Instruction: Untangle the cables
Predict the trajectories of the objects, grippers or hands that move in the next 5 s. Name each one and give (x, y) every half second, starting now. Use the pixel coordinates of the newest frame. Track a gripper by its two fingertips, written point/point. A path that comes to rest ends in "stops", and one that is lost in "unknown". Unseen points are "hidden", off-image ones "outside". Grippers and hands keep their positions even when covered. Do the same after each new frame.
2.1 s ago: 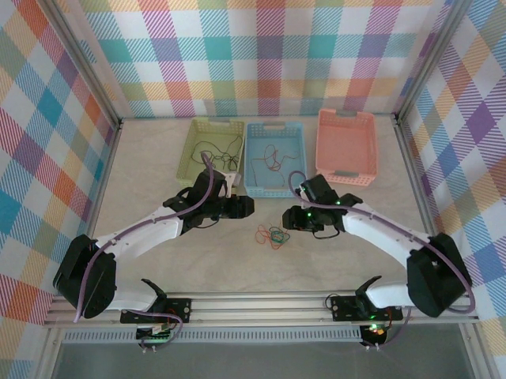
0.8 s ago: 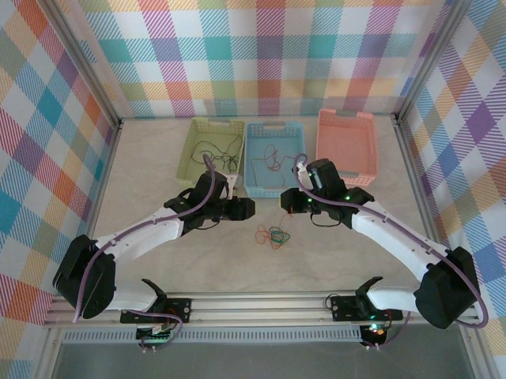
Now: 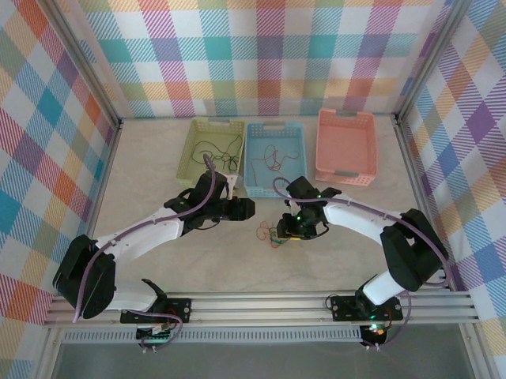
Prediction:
orange cable: (267, 235) (267, 235) (268, 233) (268, 227) (264, 217) (261, 214) (260, 214) (259, 212) (260, 209) (260, 206) (260, 203)
green cable: (277, 235) (277, 235) (277, 235) (276, 230) (269, 216) (266, 211) (266, 212) (265, 212) (265, 214) stops
robot's left gripper: (244, 208)/(254, 208) (244, 208)/(254, 209) (243, 208)/(254, 209) (244, 208)/(254, 208) (250, 205)/(259, 208) (247, 204)/(260, 207) (252, 198)/(264, 196) (261, 183)/(261, 183) (260, 182)/(260, 182) (264, 177)/(264, 177) (262, 174)/(262, 174)
robot's right gripper: (280, 237)/(290, 237) (281, 235)/(292, 236) (282, 233)/(286, 233) (280, 223)/(280, 223) (270, 197)/(270, 197) (269, 202)/(270, 202) (267, 202)/(268, 201) (268, 204)/(269, 204) (260, 210)/(265, 200) (257, 208)/(259, 205) (255, 209)/(256, 207)

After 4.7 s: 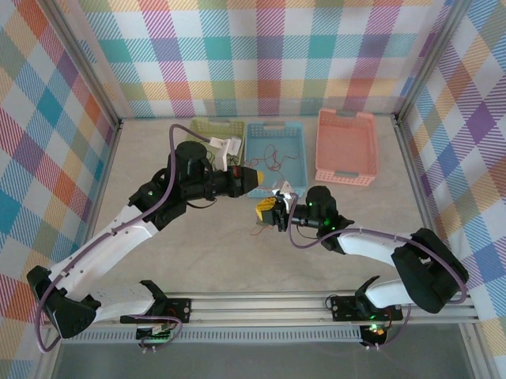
orange cable: (260, 205) (260, 202) (259, 199) (259, 195) (257, 187) (253, 173) (247, 166) (238, 160) (224, 155) (207, 153) (177, 159)
robot's left gripper: (263, 177)/(263, 177) (261, 173)/(261, 173) (260, 167)/(261, 167) (259, 161)/(259, 161) (258, 150)/(258, 150) (255, 147)/(255, 147) (246, 139)/(246, 139) (237, 132)/(237, 132) (213, 122)/(213, 122) (185, 116)/(185, 116) (141, 114)/(141, 114)

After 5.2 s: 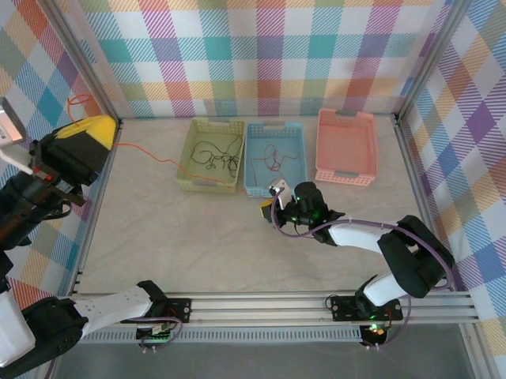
orange cable: (165, 161) (197, 184) (181, 179) (160, 174) (143, 177) (115, 183) (142, 157) (216, 106) (256, 135) (264, 163) (268, 165)
robot's left gripper: (118, 116)/(119, 117) (161, 143)/(162, 144) (126, 142)/(127, 142) (86, 142)/(87, 143) (78, 141)/(79, 141) (73, 134)/(74, 134) (138, 99)/(138, 99) (222, 26)/(222, 26) (262, 90)/(263, 90) (266, 113)/(267, 113) (267, 141)/(270, 141)
robot's right gripper: (260, 207)/(261, 206) (262, 206)/(263, 205) (282, 197)/(284, 197) (293, 197)/(295, 196) (297, 195)/(305, 195) (307, 192)/(321, 194) stops

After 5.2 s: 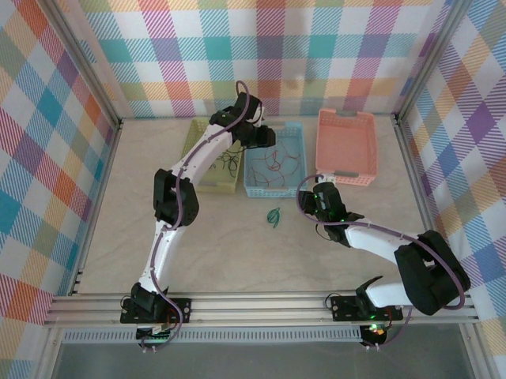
green cable: (274, 217) (274, 217) (274, 217) (274, 217) (274, 217) (274, 217) (274, 217) (274, 217) (272, 210) (264, 200) (258, 201)
robot's left gripper: (265, 144)/(273, 143) (257, 142)/(270, 141) (233, 183)/(245, 183) (224, 198)/(235, 198) (225, 197)/(237, 197) (222, 199)/(234, 198) (222, 200)/(234, 200) (222, 200)/(234, 200) (222, 201)/(234, 201) (234, 200)/(245, 203) (243, 207)/(254, 211)
robot's right gripper: (303, 193)/(317, 195) (302, 194)/(316, 195) (279, 198)/(289, 195) (268, 197)/(282, 192) (272, 207)/(287, 205) (267, 215)/(280, 216) (269, 215)/(277, 216) (272, 217)/(278, 218) (273, 214)/(274, 214) (265, 195)/(266, 195) (261, 206)/(261, 206)

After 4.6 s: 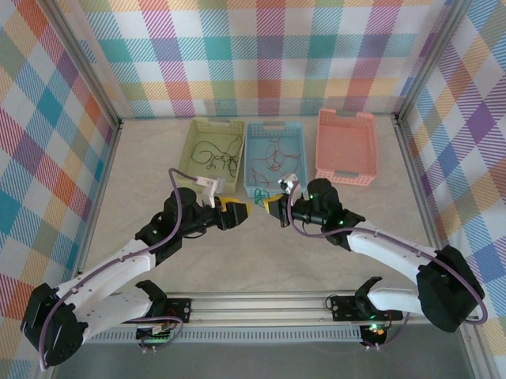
green cable: (262, 198) (257, 202) (257, 208) (259, 210) (260, 212) (260, 212) (248, 205) (232, 202) (248, 211) (255, 216) (258, 217)
robot's left gripper: (239, 202)/(250, 206) (243, 207)/(254, 210) (244, 205)/(253, 207) (247, 204)/(254, 205) (251, 207)/(256, 207) (254, 208)/(254, 208) (234, 202)/(235, 202) (221, 200)/(222, 200) (240, 209)/(240, 209) (244, 211)/(244, 211) (248, 212)/(248, 212)
robot's right gripper: (265, 202)/(265, 202) (260, 207)/(260, 207) (259, 213)/(260, 212) (259, 216)/(259, 215) (261, 214)/(262, 214) (262, 215)/(262, 214) (264, 207)/(264, 207) (267, 210)/(272, 204) (265, 217)/(270, 205) (264, 217)/(267, 208) (263, 217)/(266, 208)

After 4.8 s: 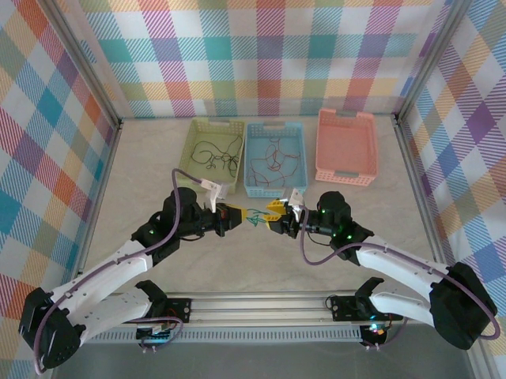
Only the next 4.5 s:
green cable: (257, 217) (259, 217) (261, 217) (266, 209) (269, 202) (267, 200) (263, 201) (262, 206) (265, 213) (265, 219)
robot's left gripper: (246, 212)/(247, 212) (250, 212)/(250, 212) (251, 213)/(251, 213) (251, 211)/(251, 211) (251, 211)/(251, 211) (238, 210)/(239, 210) (218, 209)/(218, 209) (215, 215)/(227, 216) (228, 197)/(246, 198) (265, 213)/(276, 212)
robot's right gripper: (263, 217)/(266, 208) (263, 216)/(266, 208) (266, 210)/(266, 210) (281, 192)/(282, 192) (285, 188)/(286, 188) (307, 182)/(307, 182) (296, 188)/(297, 188) (292, 191)/(292, 190) (290, 193)/(290, 193) (288, 194)/(288, 194)

